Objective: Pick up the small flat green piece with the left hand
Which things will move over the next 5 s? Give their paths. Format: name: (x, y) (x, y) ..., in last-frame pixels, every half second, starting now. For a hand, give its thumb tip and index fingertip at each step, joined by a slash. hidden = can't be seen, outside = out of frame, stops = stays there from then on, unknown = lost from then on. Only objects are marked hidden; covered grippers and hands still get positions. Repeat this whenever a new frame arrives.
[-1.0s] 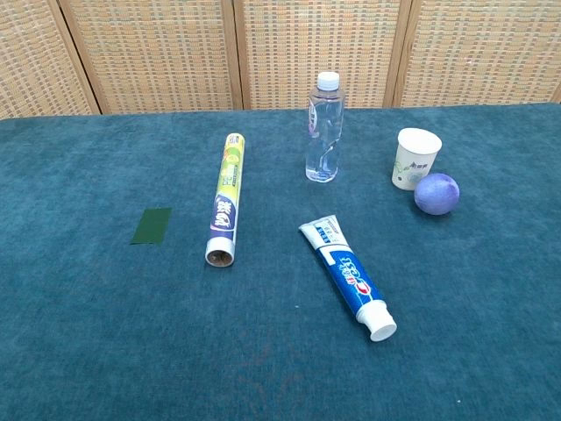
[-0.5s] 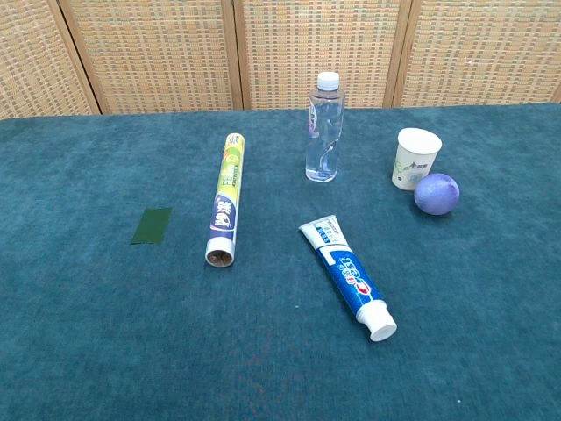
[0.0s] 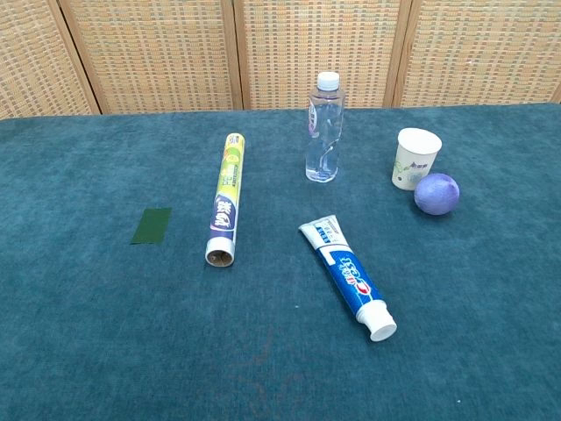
left five-fingered robot hand: outside outside (9, 219)/(46, 139) (73, 226)/(105, 155) (110, 232)/(138, 161) (127, 240)/(154, 168) (139, 243)/(167, 171) (143, 238)/(171, 174) (145, 225)/(172, 173) (145, 214)/(172, 169) (136, 225)/(161, 180)

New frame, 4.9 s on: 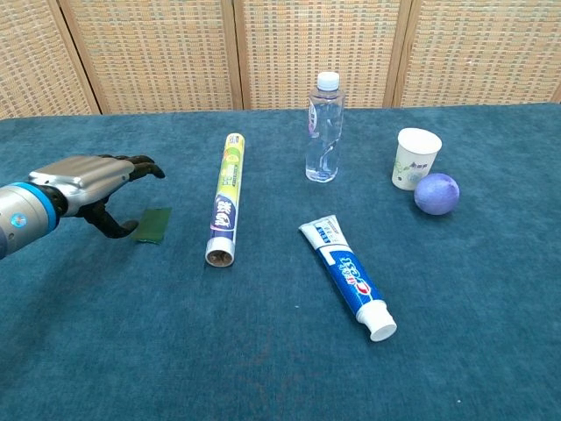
small flat green piece of tape: (153, 225) (153, 225) (153, 225) (153, 225) (153, 223) (152, 221) (151, 220) (151, 218) (150, 208) (148, 186) (128, 158)
left five-fingered robot hand: (137, 223)/(163, 176) (131, 234)/(153, 193) (137, 245)/(160, 196) (141, 244)/(164, 198) (146, 237)/(167, 203) (148, 229)/(161, 214) (147, 225)/(151, 220) (144, 217)/(146, 213) (141, 202)/(144, 197) (139, 172)/(141, 166) (113, 139)/(118, 125)

